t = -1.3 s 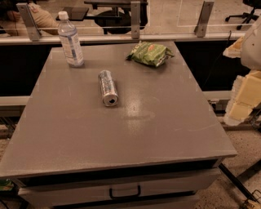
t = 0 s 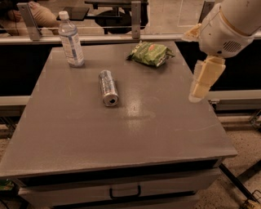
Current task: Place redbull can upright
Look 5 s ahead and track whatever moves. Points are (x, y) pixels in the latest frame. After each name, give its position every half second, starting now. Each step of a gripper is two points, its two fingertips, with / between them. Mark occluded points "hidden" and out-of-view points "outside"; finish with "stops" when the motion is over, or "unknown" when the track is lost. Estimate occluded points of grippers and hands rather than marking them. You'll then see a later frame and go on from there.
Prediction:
robot gripper: (182, 38)/(193, 101) (168, 32)/(184, 95) (153, 26)/(175, 90) (133, 30)/(166, 88) (114, 36)/(158, 87) (98, 48)/(150, 88) (88, 61)/(145, 88) (85, 69)/(142, 87) (84, 77)/(142, 89) (88, 87)/(139, 92) (100, 94)/(128, 96)

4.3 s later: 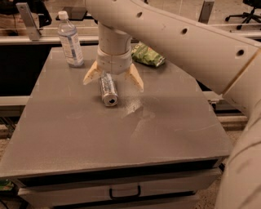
silver and blue Red Bull can: (108, 88) (111, 88) (112, 84) (113, 78) (112, 74) (111, 72) (110, 69) (106, 71) (101, 75) (97, 79) (95, 84)
robot gripper: (84, 84)/(142, 91) (96, 92)/(131, 94) (101, 88)/(126, 91) (102, 78)/(124, 85) (102, 71)/(120, 80) (102, 65)/(115, 77) (102, 59)/(111, 74) (100, 60)/(105, 74) (97, 63)/(100, 77) (94, 67)/(97, 80) (93, 71)/(95, 84)

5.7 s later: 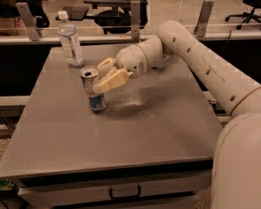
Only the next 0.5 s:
robot gripper: (91, 76)/(94, 90) (88, 67)/(107, 98)

